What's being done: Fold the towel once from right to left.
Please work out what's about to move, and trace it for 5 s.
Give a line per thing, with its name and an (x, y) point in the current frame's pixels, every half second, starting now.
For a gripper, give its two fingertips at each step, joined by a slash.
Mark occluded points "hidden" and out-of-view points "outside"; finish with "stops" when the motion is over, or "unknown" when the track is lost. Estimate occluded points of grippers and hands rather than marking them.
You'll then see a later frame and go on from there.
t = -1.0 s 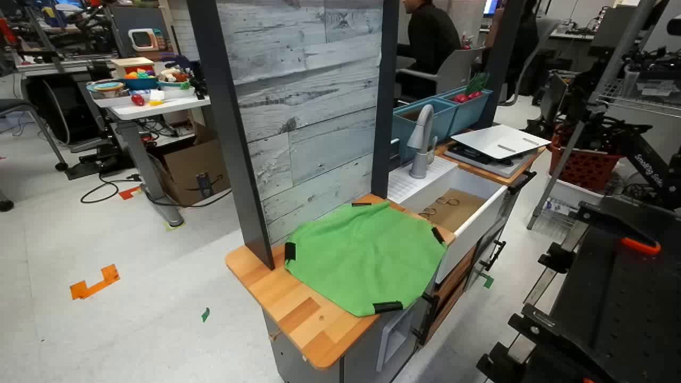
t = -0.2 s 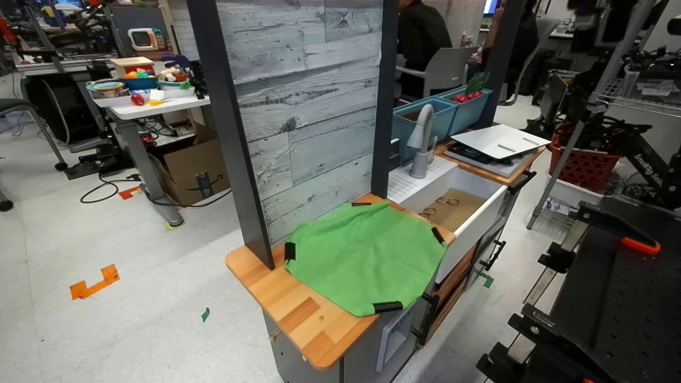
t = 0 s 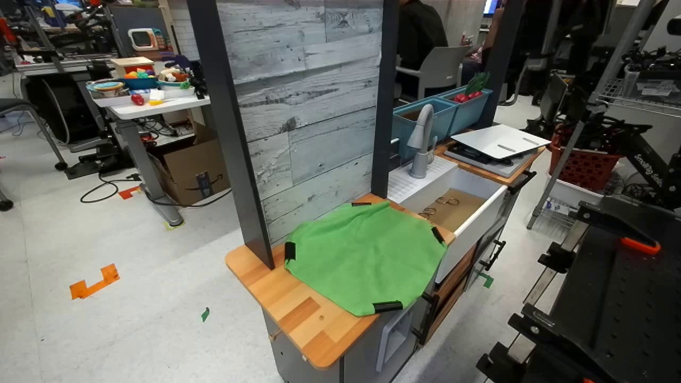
gripper: (573, 76)/(539, 90) (508, 144)/(469, 159) (495, 186)/(458, 196) (482, 219)/(442, 224) (472, 231)/(433, 235) (459, 236)/(431, 239) (442, 236)/(436, 236) (440, 223)/(438, 223) (428, 203)/(426, 203) (402, 216)/(400, 216) (392, 233)/(391, 234)

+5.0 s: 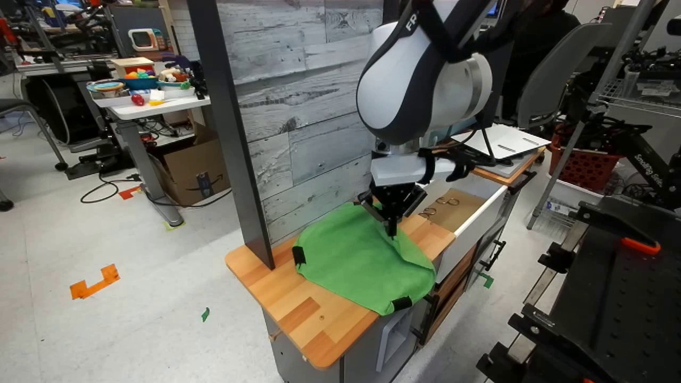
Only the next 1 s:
gripper: (392, 233)/(391, 234) (396, 238)/(382, 242) (412, 217)/(377, 226)

